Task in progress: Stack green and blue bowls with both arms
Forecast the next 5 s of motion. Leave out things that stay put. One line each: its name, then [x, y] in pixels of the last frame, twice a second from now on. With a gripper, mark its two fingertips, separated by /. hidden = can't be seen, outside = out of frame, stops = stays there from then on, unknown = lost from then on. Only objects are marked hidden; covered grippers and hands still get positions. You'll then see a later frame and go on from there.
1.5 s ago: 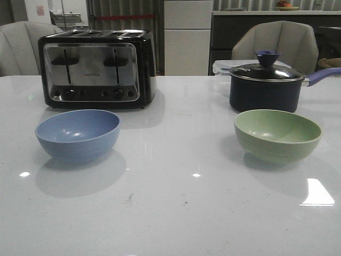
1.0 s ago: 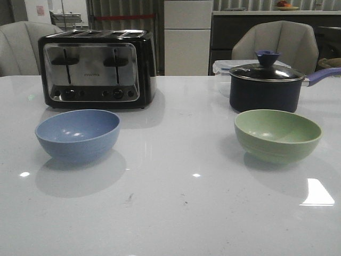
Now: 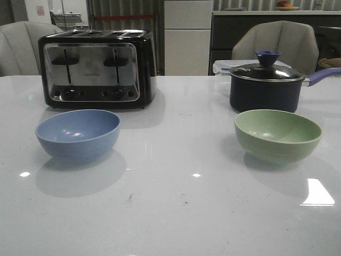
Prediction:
green bowl: [278, 137] [278, 137] [278, 137] [278, 136] [277, 131] [241, 107] [172, 157] [169, 167] stops
robot's left gripper: outside outside outside outside outside outside outside outside outside outside outside/[2, 104]
robot's right gripper: outside outside outside [330, 110]/outside [304, 143]/[316, 145] [260, 107]/[271, 108] [199, 152]/[209, 150] [190, 148]/[213, 145] [257, 62]/[282, 56] outside outside

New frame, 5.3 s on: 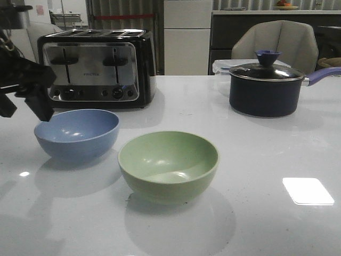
blue bowl: [78, 136] [78, 136] [80, 124] [97, 92] [156, 129] [170, 151] stops
robot's left gripper: [18, 120]/[47, 123] [41, 136]/[65, 139] [51, 132]/[58, 132] [72, 74]/[78, 75] [136, 114]/[142, 115] [143, 137]/[154, 140] [122, 91]/[138, 94] [14, 57]/[31, 62] outside outside outside

